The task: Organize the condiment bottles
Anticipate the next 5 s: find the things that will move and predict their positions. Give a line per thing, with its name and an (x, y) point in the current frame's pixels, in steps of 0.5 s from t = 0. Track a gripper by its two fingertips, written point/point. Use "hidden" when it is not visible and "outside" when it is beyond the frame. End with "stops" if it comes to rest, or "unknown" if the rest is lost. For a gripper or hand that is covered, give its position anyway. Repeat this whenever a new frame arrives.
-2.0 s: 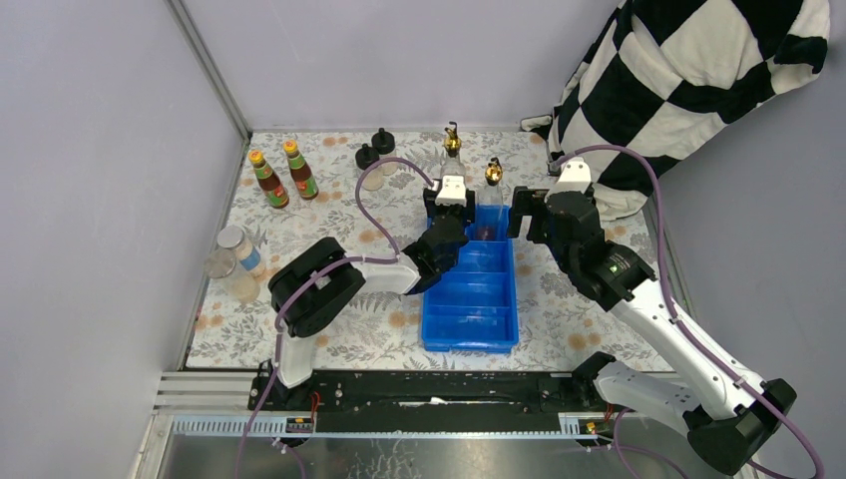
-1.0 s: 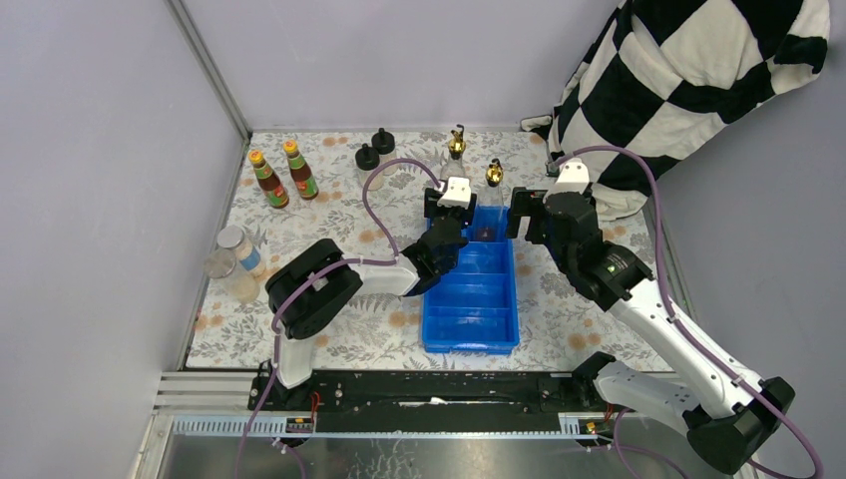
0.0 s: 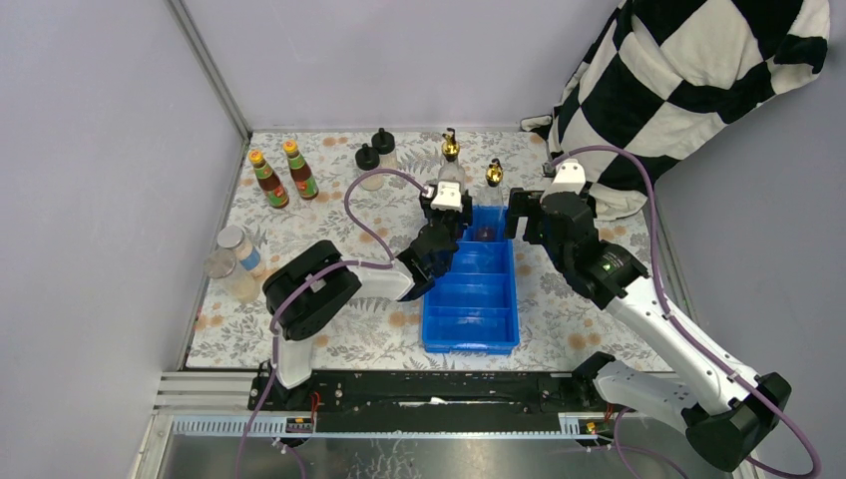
blue divided bin: (471, 279) (471, 279) (471, 279) (471, 279) (471, 279) (471, 279) (471, 279) (471, 279) (471, 270) (468, 256) (466, 249)
glass bottle with gold spout: (449, 176) (449, 188) (449, 196) (455, 202) (455, 202) (455, 202) (455, 202) (455, 202) (456, 194) (453, 180) (451, 174)
glass bottle with gold spout: (490, 201) (490, 201) (490, 201) (490, 201) (490, 201) (490, 201) (490, 201) (490, 201) (491, 193) (488, 180) (485, 174)
robot's left gripper: (437, 188)/(461, 189) (436, 202)/(459, 203) (436, 204)/(459, 205) (433, 205)/(463, 206) (431, 205)/(464, 207) (427, 204)/(456, 206) (420, 247)/(437, 247) (421, 273)/(433, 274) (425, 268)/(432, 269) (423, 252)/(430, 252) (418, 246)/(433, 246)
robot's right gripper: (507, 212)/(549, 212) (506, 214)/(547, 214) (504, 216)/(544, 216) (502, 217)/(543, 217) (501, 217)/(542, 218) (506, 225)/(543, 226) (504, 265)/(534, 269) (496, 272)/(521, 276) (504, 277)/(508, 278) (500, 261)/(504, 261) (494, 253)/(501, 254)

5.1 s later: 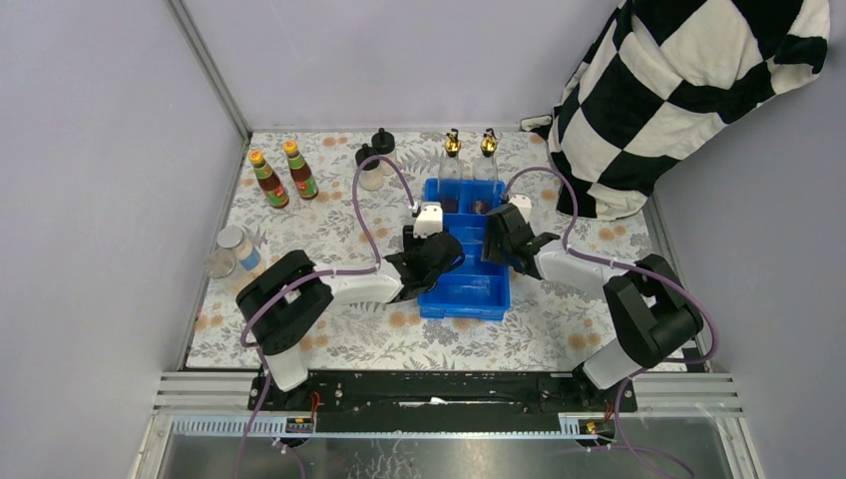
clear jar with black cap: (369, 167) (369, 167) (369, 167) (369, 167) (369, 167) (369, 167) (369, 167) (369, 167) (365, 174) (376, 204) (401, 222)
robot's left gripper: (416, 247)/(437, 247) (415, 250)/(444, 251) (381, 225)/(422, 221) (337, 164)/(373, 155) (356, 163)/(389, 158) (347, 158)/(379, 153) (349, 160)/(377, 155) (349, 157)/(372, 153) (347, 164)/(370, 159) (366, 197)/(390, 195) (370, 202)/(397, 202)
robot's right gripper: (485, 252)/(505, 254) (485, 246)/(519, 251) (500, 240)/(536, 245) stops

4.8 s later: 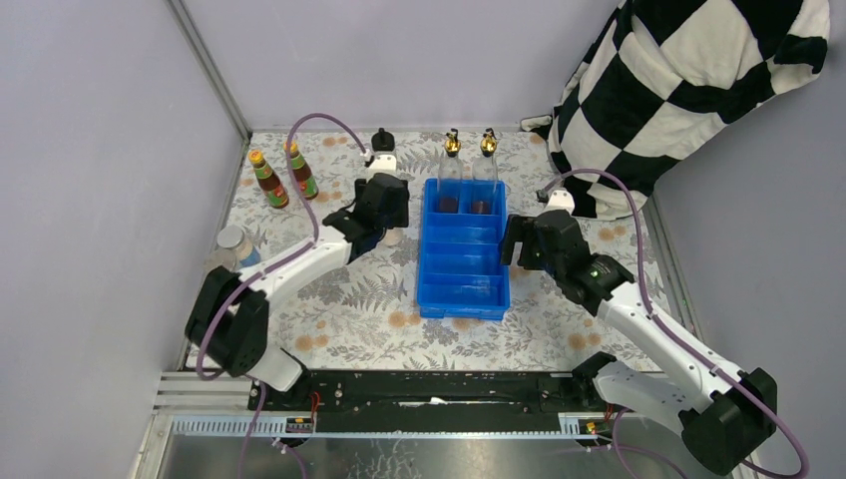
clear jar with black cap: (389, 224) (425, 219) (462, 214) (479, 221) (487, 224) (487, 222) (486, 219) (486, 220) hidden hidden hidden
robot's left gripper: (374, 208)/(399, 208) (398, 192)/(426, 194) (447, 196)/(474, 201) (468, 203)/(494, 209) (474, 203)/(500, 209) (471, 201)/(497, 206) (470, 195)/(496, 201) (467, 206)/(491, 212) (471, 211)/(496, 217) (469, 217)/(496, 222) (461, 210)/(498, 218)

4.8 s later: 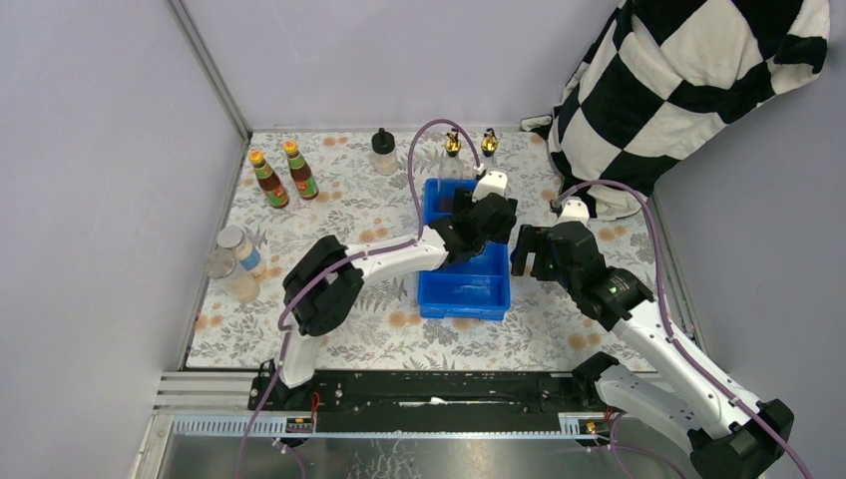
clear jar with black cap: (385, 152) (385, 152) hidden hidden (385, 152) (385, 152) (381, 161) (383, 203) hidden hidden (432, 193)
robot's left gripper: (464, 214)/(498, 221) (424, 210)/(465, 212) (367, 186)/(403, 179) (359, 147)/(392, 138) (358, 141)/(390, 135) (364, 143)/(391, 139) (363, 151)/(385, 148) (371, 201)/(395, 198) (366, 210)/(392, 208) (377, 160)/(406, 159) (411, 171)/(439, 173)

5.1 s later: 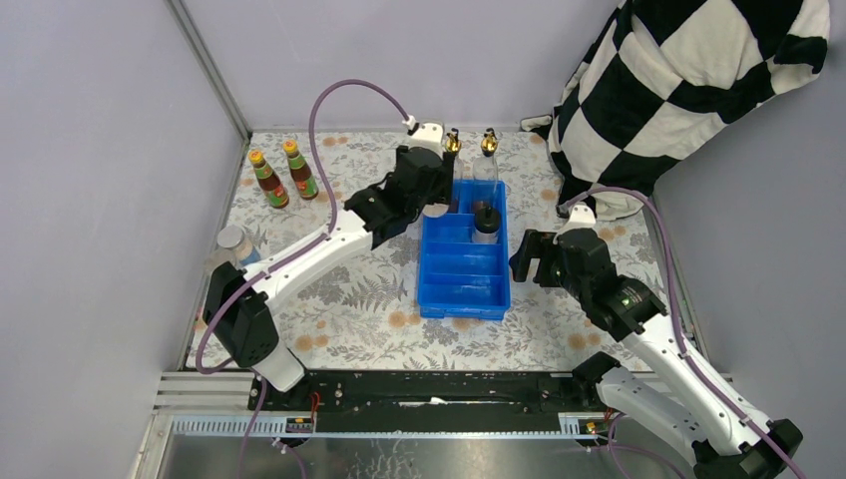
clear jar with black cap: (432, 193) (448, 223) stops
robot's left gripper: (418, 176)/(446, 179) (435, 206)/(461, 212) (441, 210)/(467, 216) (439, 206)/(465, 211) (434, 202)/(459, 207) (435, 210)/(459, 215) (433, 211)/(464, 216) (422, 202)/(458, 208) (371, 234)/(410, 235) (359, 245)/(398, 244) (354, 245)/(394, 244)
robot's right gripper: (510, 259)/(545, 261) (510, 263)/(544, 265) (510, 264)/(545, 266) (510, 265)/(545, 267) (510, 265)/(545, 267) (509, 266)/(544, 268) (509, 267)/(544, 269) (508, 269)/(542, 271) (499, 269)/(535, 270) (493, 271)/(528, 271) (487, 273)/(521, 272)

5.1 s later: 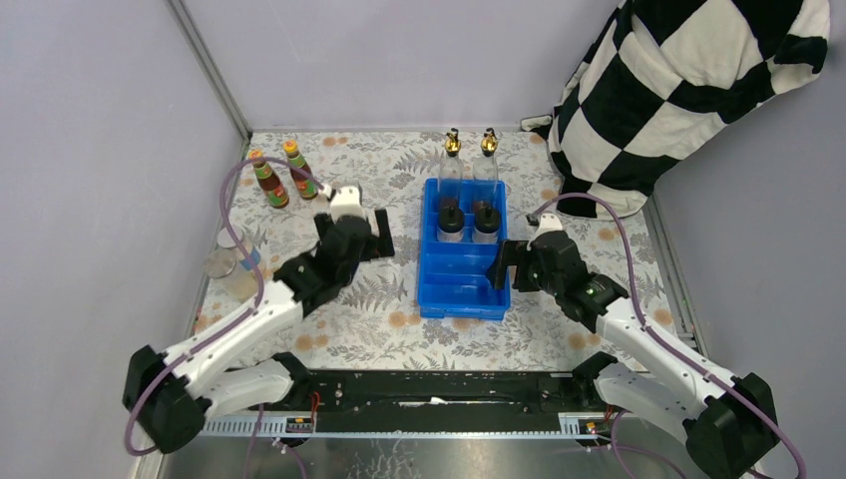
sauce bottle with yellow cap: (301, 172) (301, 172) hidden hidden hidden hidden hidden hidden (382, 214) hidden hidden
robot's left gripper: (349, 236)/(388, 233) (328, 161)/(363, 150) (294, 151)/(328, 137) (284, 164)/(315, 148) (283, 161)/(303, 150) (280, 155)/(291, 148) (283, 157)/(293, 150) (319, 153)/(330, 148) (370, 179)/(383, 176) (371, 217)/(386, 216) (372, 215)/(388, 215)
robot's right gripper: (486, 272)/(520, 272) (485, 275)/(518, 274) (482, 278)/(515, 278) (478, 284)/(510, 283) (476, 287)/(508, 286) (473, 290)/(504, 290) (474, 295)/(505, 296) (474, 294)/(504, 295) (476, 284)/(507, 284) (484, 281)/(515, 280) (487, 279)/(519, 278)

